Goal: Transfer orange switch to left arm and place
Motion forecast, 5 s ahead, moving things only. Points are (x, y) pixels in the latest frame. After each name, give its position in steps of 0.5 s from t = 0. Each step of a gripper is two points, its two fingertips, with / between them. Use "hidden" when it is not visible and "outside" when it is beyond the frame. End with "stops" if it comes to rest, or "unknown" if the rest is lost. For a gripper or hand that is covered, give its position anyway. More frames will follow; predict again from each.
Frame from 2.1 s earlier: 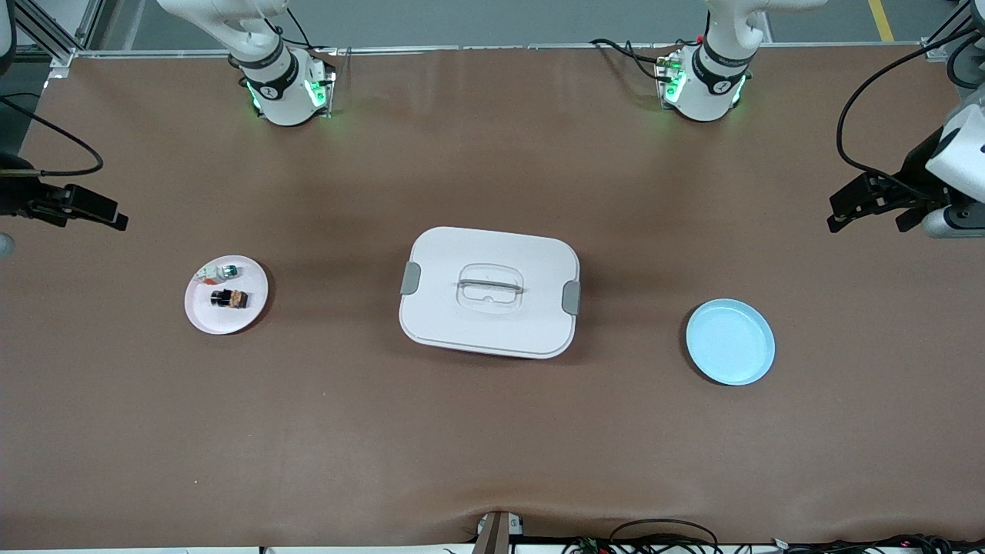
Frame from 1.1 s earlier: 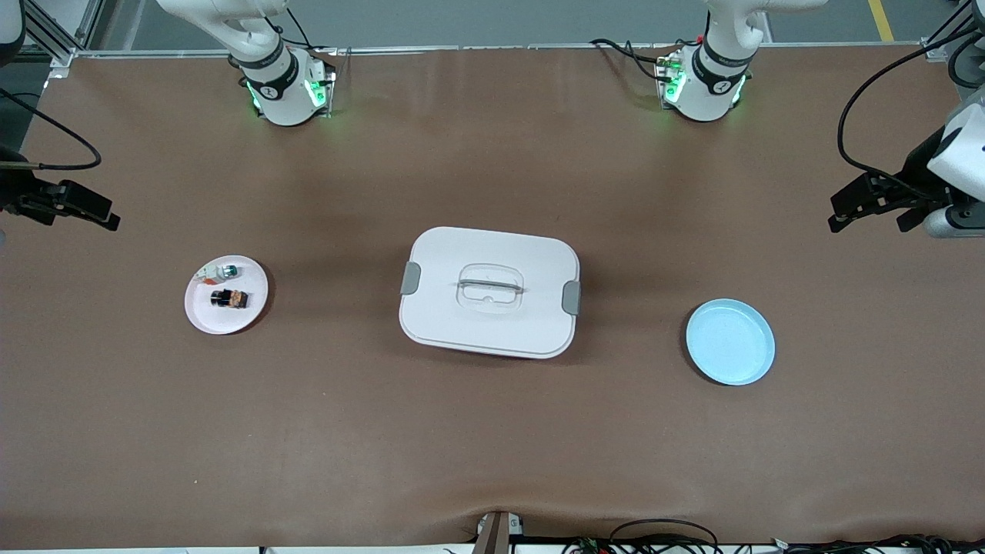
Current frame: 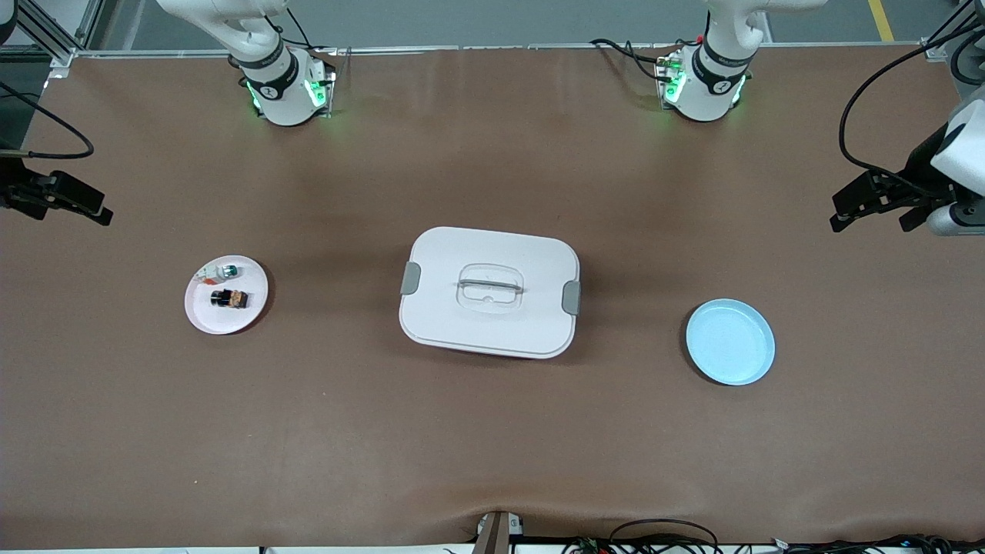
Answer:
robot's right gripper: (47, 214)/(107, 220) (46, 211)/(106, 217) (46, 206)/(105, 213) (45, 205)/(105, 211) (54, 198)/(113, 203) (56, 197)/(115, 202) (50, 201)/(108, 207) (65, 216)/(121, 223) (108, 253)/(159, 259) (120, 299)/(166, 309) (171, 305)/(211, 314)

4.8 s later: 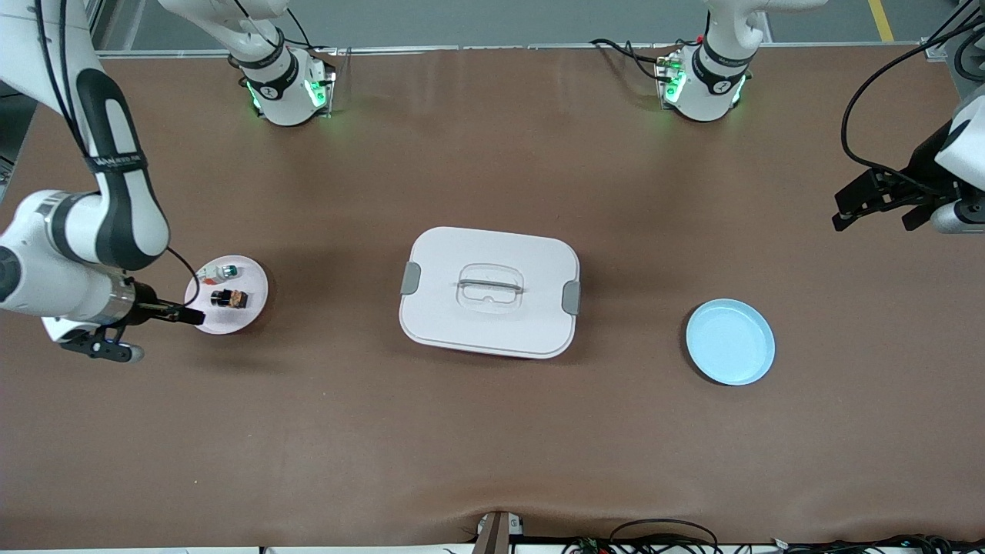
orange and black switch: (229, 299) (229, 299) (229, 299) (229, 299) (229, 299) (229, 299) (229, 299) (221, 293) (268, 277) (376, 271) (469, 273)
robot's left gripper: (838, 226)/(902, 225) (838, 226)/(902, 225) (838, 226)/(902, 225) (838, 226)/(902, 225) (838, 226)/(902, 225) (838, 226)/(902, 225) (838, 226)/(902, 225) (838, 226)/(902, 225) (838, 226)/(902, 225) (826, 220)/(888, 223) (772, 194)/(825, 208)
robot's right gripper: (159, 309)/(200, 318) (184, 301)/(223, 308) (200, 296)/(238, 301) (205, 296)/(242, 300) (207, 294)/(245, 298) (208, 293)/(245, 298) (214, 293)/(243, 295) (207, 287)/(236, 290) (246, 259)/(272, 276) (373, 241)/(391, 272) (474, 247)/(483, 285)

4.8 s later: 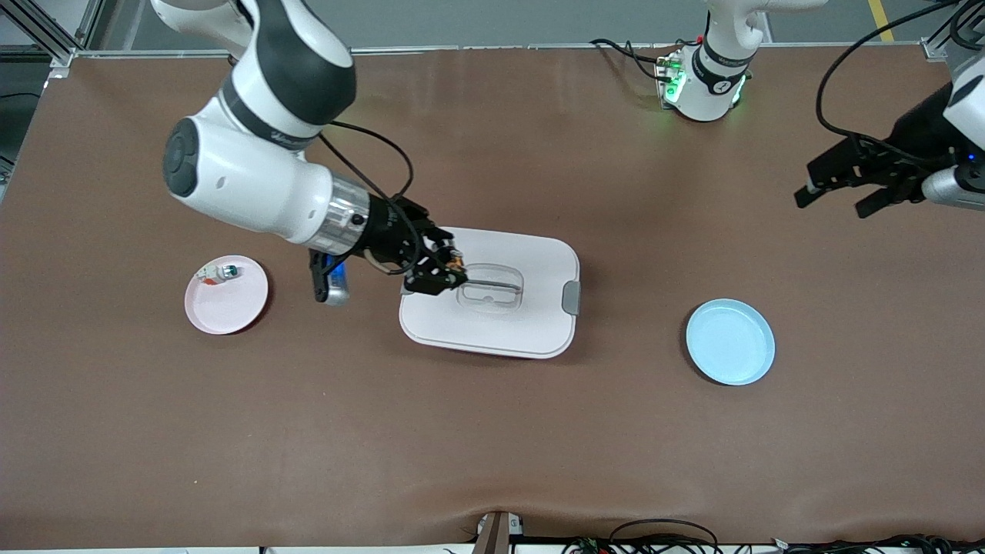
orange and black switch: (454, 272) (501, 275) (521, 273) (537, 268) (541, 271) (543, 274) (546, 278) (547, 281) (549, 283) stops
robot's left gripper: (799, 203)/(855, 212) (699, 173)/(746, 196) (620, 228)/(658, 248) (563, 254)/(601, 273) (545, 276)/(582, 292) (539, 275)/(577, 293) (543, 273)/(581, 299) (546, 266)/(583, 294) (541, 264)/(578, 293) (541, 275)/(557, 287) (542, 278)/(556, 288)
robot's right gripper: (451, 242)/(463, 278) (505, 249)/(513, 289) (523, 242)/(529, 282) (542, 237)/(548, 277) (548, 246)/(553, 285) (549, 247)/(553, 286) (549, 247)/(554, 286) (553, 258)/(556, 298) (555, 257)/(557, 297) stops

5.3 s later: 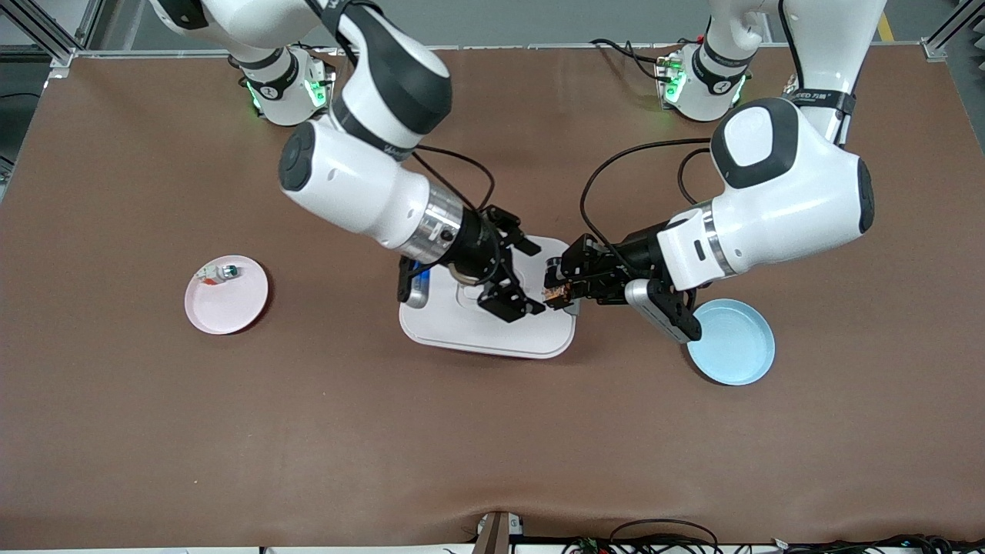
orange and black switch: (556, 292) (591, 283) (697, 228) (763, 215) (789, 231) (779, 270) (760, 303) (746, 316) (735, 324) (737, 327) (734, 332)
robot's left gripper: (547, 281)/(560, 292) (582, 273)/(596, 285) (686, 210)/(705, 222) (745, 203)/(767, 202) (800, 243)/(811, 227) (789, 287)/(789, 267) (772, 313)/(771, 296) (746, 328)/(745, 312) (740, 332)/(740, 316) (741, 335)/(742, 320) (737, 341)/(738, 326)
robot's right gripper: (539, 254)/(543, 308) (446, 262)/(464, 312) (291, 289)/(320, 327) (178, 318)/(231, 326) (123, 300)/(180, 301) (118, 277)/(174, 278) (113, 264)/(168, 266) (96, 265)/(151, 267) (71, 257)/(123, 262) (97, 233)/(159, 256) (52, 237)/(114, 247)

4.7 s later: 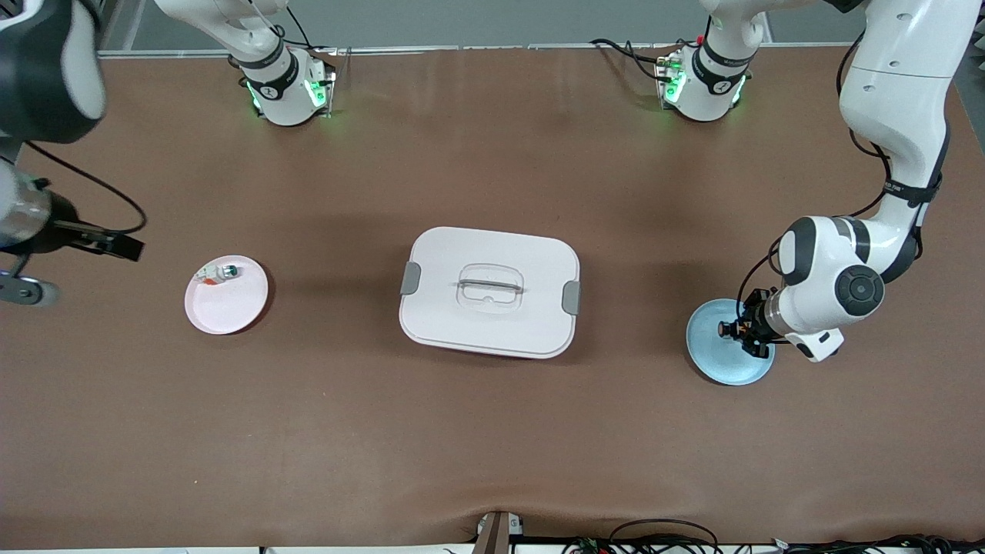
robot's left gripper: (739, 338)/(739, 323) (737, 342)/(737, 327) (739, 350)/(739, 327) (744, 368)/(744, 327) (747, 359)/(758, 320) (741, 340)/(779, 324) (756, 334)/(802, 330) (812, 306)/(865, 299) (834, 275)/(894, 271) (838, 244)/(901, 241) (851, 207)/(915, 204)
robot's right gripper: (67, 238)/(132, 254) (57, 230)/(119, 240) (50, 231)/(108, 238) (54, 235)/(115, 236) (49, 232)/(112, 232) (41, 230)/(104, 230) (36, 229)/(98, 230) (37, 222)/(98, 223) (48, 214)/(108, 214) (55, 202)/(114, 202) (64, 193)/(121, 196)

